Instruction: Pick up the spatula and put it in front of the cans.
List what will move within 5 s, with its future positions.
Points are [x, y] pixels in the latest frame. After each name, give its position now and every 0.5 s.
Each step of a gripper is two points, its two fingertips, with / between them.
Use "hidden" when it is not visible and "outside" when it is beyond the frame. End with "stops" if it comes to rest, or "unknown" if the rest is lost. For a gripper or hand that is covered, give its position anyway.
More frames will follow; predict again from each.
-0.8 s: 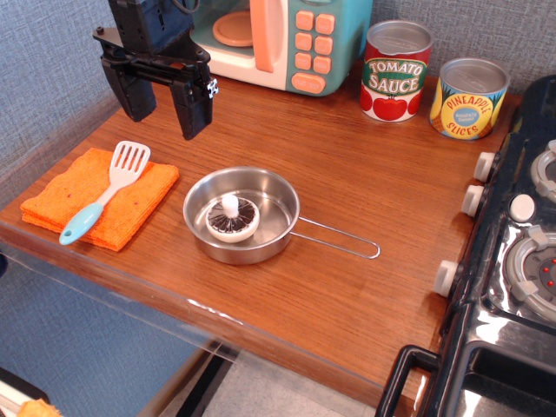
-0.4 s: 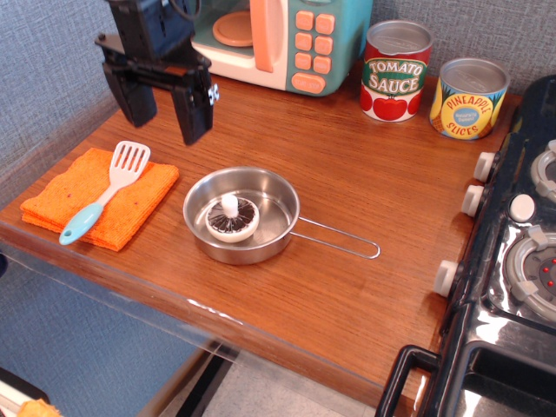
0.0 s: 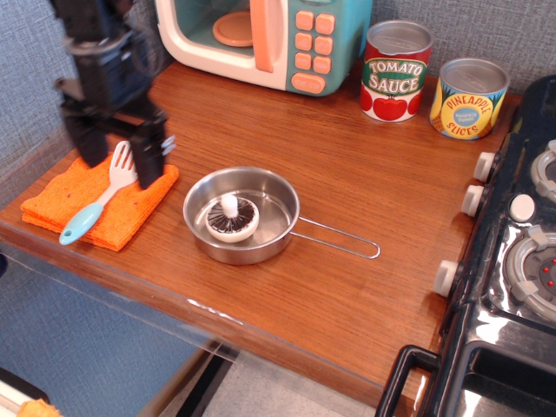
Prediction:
white spatula with blue handle: [108, 191] [108, 191] [108, 191] [107, 192] [107, 192] [105, 157] [160, 111] [300, 132] [360, 146] [381, 160] [378, 169]
black robot gripper: [95, 163]/[147, 186] [53, 196]/[109, 216] [34, 218]/[87, 235] [48, 224]/[87, 237] [63, 229]/[87, 239] [60, 197]/[85, 206] [116, 155]/[142, 163] [257, 171]/[284, 179] [323, 184]/[351, 193] [337, 196]/[377, 210] [316, 180]/[373, 202]

